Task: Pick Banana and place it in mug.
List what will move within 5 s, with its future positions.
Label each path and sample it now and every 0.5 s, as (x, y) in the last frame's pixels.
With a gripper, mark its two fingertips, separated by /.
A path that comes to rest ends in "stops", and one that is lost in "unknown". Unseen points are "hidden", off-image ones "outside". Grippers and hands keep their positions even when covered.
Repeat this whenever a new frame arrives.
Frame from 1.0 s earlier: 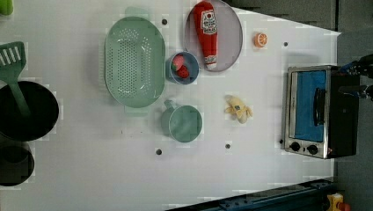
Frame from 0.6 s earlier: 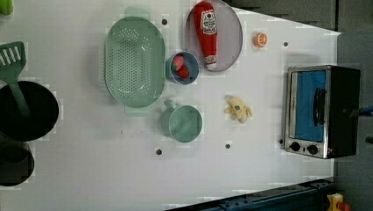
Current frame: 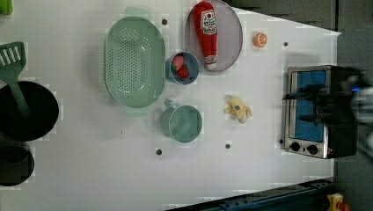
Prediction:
yellow plush peeled banana: (238, 109) (238, 109) (238, 109) (237, 109) (243, 106) (269, 100) (279, 108) (247, 115) (214, 122) (195, 124) (185, 125)
black robot gripper: (283, 99)/(299, 118) (243, 110)/(260, 118) (234, 109)/(251, 115) (231, 114)/(242, 116) (238, 111)/(247, 113) (263, 105)/(273, 107) (271, 114)/(281, 115) (239, 121)/(249, 123) (206, 128)/(217, 130) (194, 127)/(211, 135) (204, 119)/(225, 133)

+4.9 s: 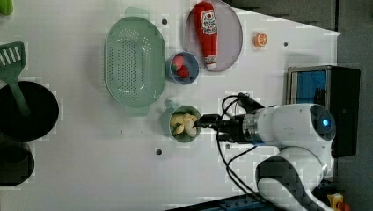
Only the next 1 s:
black robot gripper: (194, 124)/(216, 138) (234, 102)/(253, 119) outside

